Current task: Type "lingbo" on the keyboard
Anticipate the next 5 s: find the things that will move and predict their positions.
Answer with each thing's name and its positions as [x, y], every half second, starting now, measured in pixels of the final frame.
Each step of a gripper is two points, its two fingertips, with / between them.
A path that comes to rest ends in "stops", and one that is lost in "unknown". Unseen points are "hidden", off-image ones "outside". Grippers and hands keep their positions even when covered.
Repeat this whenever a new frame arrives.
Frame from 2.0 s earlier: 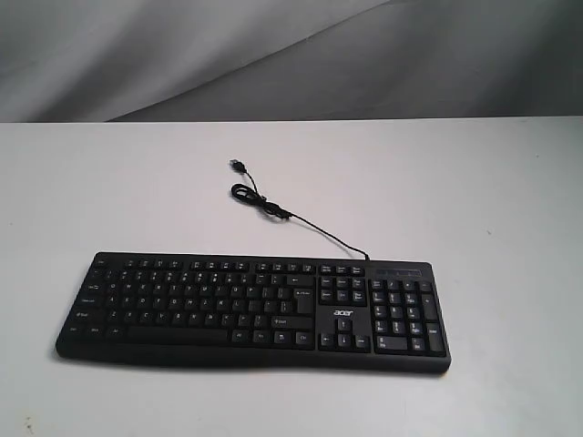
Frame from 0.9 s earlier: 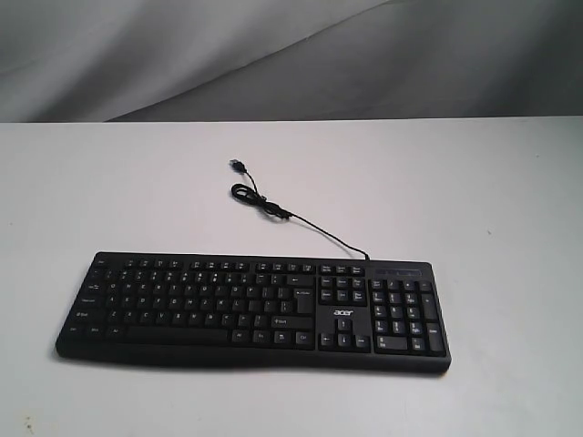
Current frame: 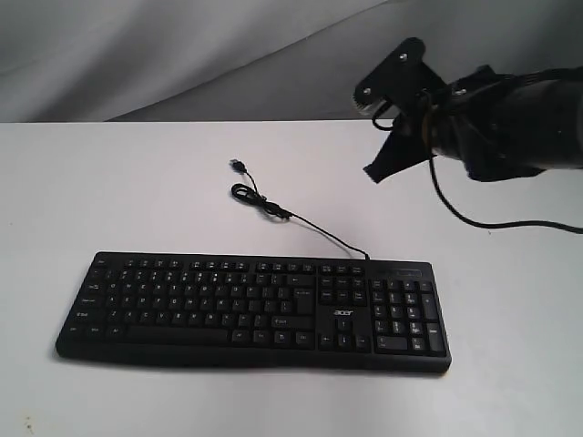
robot's right gripper: [408, 124]/[408, 124] [260, 174]/[260, 174] [236, 152]/[236, 152] [213, 281]/[213, 281] [219, 289]/[219, 289] [224, 303]/[224, 303] [227, 306]/[227, 306] [225, 298]/[225, 298] [212, 287]/[212, 287] [213, 293]/[213, 293] [196, 299]/[196, 299]

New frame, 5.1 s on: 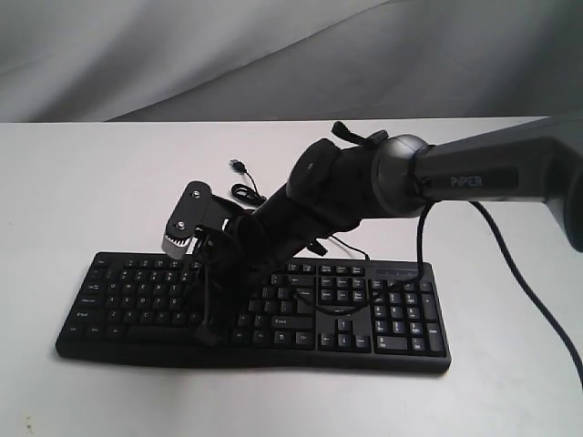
robot's right gripper: [189, 305]/[189, 305] [186, 320]/[186, 320] [188, 320]/[188, 320] [164, 289]/[164, 289] [158, 293]/[158, 293] [160, 294]/[160, 294] [161, 296]/[161, 296] [163, 302]/[163, 302] [163, 300]/[163, 300] [162, 312]/[162, 312] [165, 313]/[165, 313]

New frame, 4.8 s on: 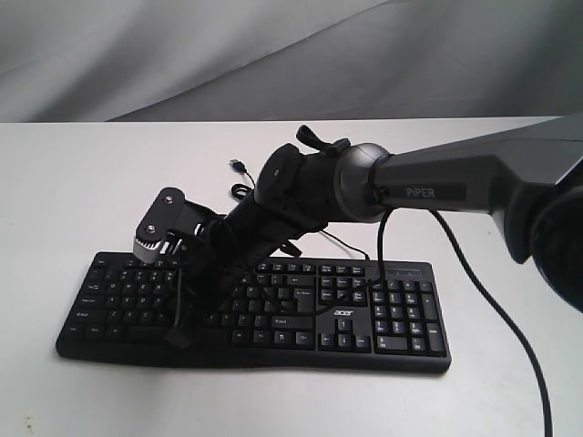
robot's right gripper: [164, 313]/[164, 313] [168, 320]/[168, 320] [186, 292]/[186, 292] [231, 288]/[231, 288] [227, 286]/[227, 286] [225, 285]/[225, 285] [239, 179]/[239, 179] [364, 38]/[364, 38] outside stops

